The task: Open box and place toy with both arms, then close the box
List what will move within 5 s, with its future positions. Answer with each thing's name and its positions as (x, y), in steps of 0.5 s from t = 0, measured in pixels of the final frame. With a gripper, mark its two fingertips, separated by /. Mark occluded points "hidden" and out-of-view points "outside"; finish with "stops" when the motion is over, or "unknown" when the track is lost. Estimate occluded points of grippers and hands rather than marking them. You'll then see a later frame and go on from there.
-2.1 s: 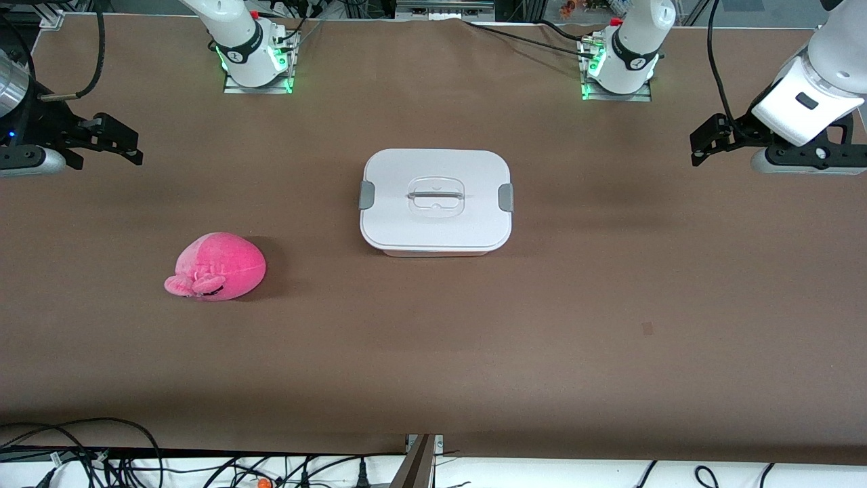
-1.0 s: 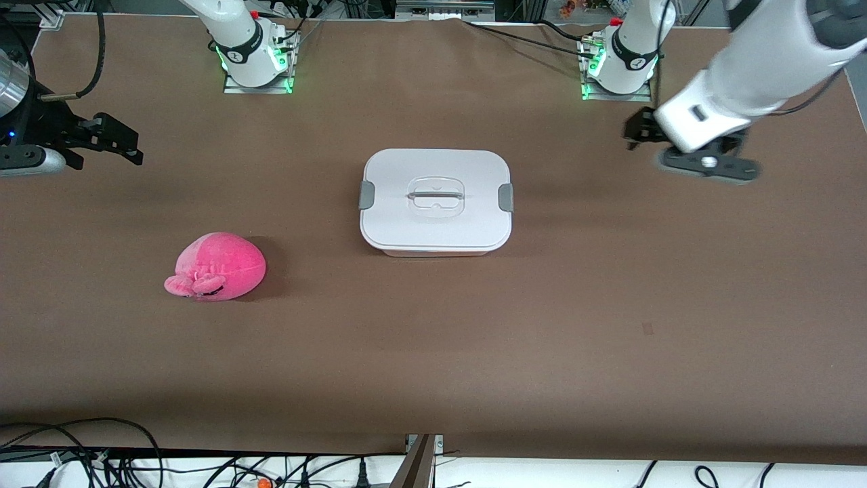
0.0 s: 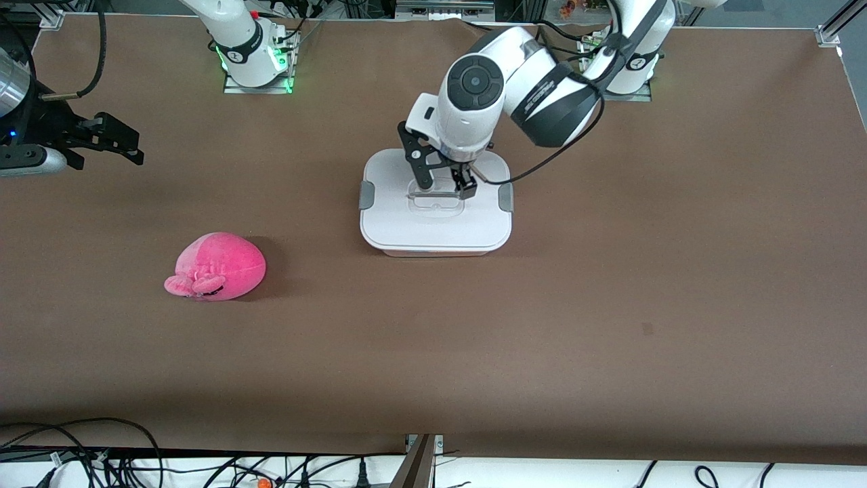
white lid with grey clips: (436, 199) (436, 199) (437, 199) (449, 188) (514, 168) (622, 187) (699, 203) (685, 210) (679, 210) stops
pink plush toy: (218, 267) (218, 267) (218, 267) (218, 267) (218, 267) (220, 270) (233, 264) (280, 237) (333, 217) (381, 197) (406, 195)
robot's left gripper: (445, 152)/(459, 190) (440, 180)/(445, 212) (440, 194)/(441, 199) (449, 179)/(449, 182) (515, 155)/(516, 159) (657, 182)/(657, 186) (708, 206)/(707, 209) (696, 209)/(695, 213) (689, 209)/(689, 212) stops
robot's right gripper: (84, 164)/(139, 160) (83, 179)/(136, 177) (132, 247)/(175, 247) (171, 266)/(212, 263) (190, 264)/(224, 262) (200, 265)/(206, 264) (204, 266)/(207, 266) (261, 230)/(264, 228) (346, 195)/(347, 192) (385, 182)/(386, 179) (411, 180)/(412, 177)

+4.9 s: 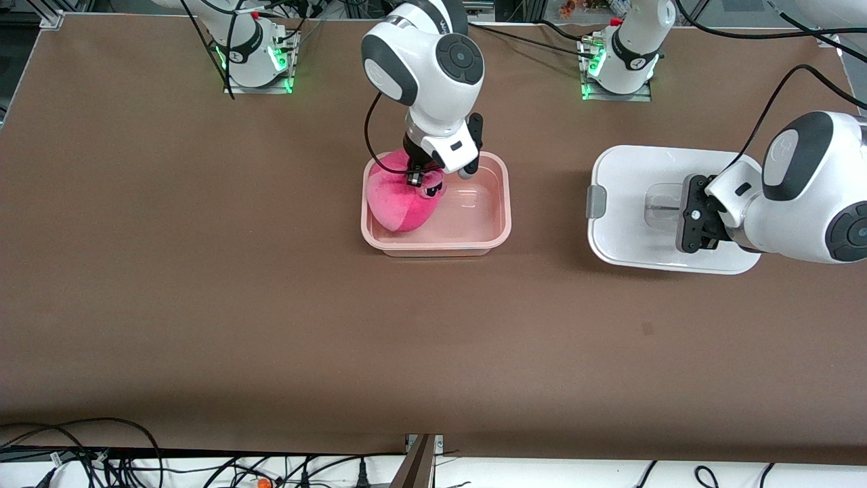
white lid with grey clips: (675, 209) (672, 209) (672, 209) (666, 208) (629, 206) (555, 204) (480, 201) (436, 199) stops
pink plush toy: (405, 192) (408, 205) (420, 214) (438, 214) (446, 213) hidden hidden hidden hidden hidden hidden
robot's left gripper: (687, 209)/(686, 212) (683, 208)/(683, 212) (683, 208)/(682, 212) (683, 209)/(683, 212) (631, 201)/(631, 204) (523, 188)/(522, 191) (446, 189)/(445, 192) stops
robot's right gripper: (410, 179)/(410, 176) (412, 195)/(413, 193) (433, 225)/(441, 202) (404, 249)/(429, 218) (232, 242)/(281, 216) (108, 203)/(162, 190) (96, 182)/(150, 177) (87, 181)/(139, 177) (87, 161)/(138, 158) stops

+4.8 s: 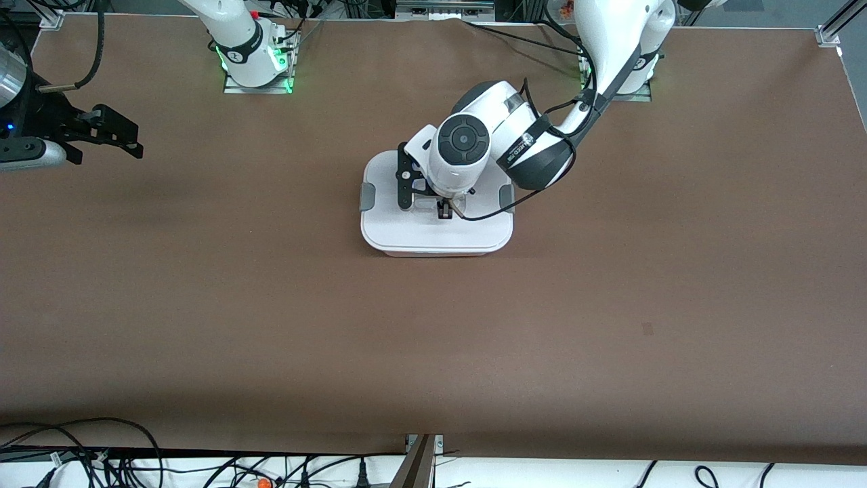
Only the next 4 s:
robot's left gripper: (442, 195)/(442, 198) (440, 194)/(440, 197) (441, 190)/(441, 202) (488, 156)/(493, 199) (607, 156)/(631, 202) (691, 194)/(745, 222) (715, 197)/(772, 210) (711, 199)/(766, 205) (706, 198)/(760, 203)

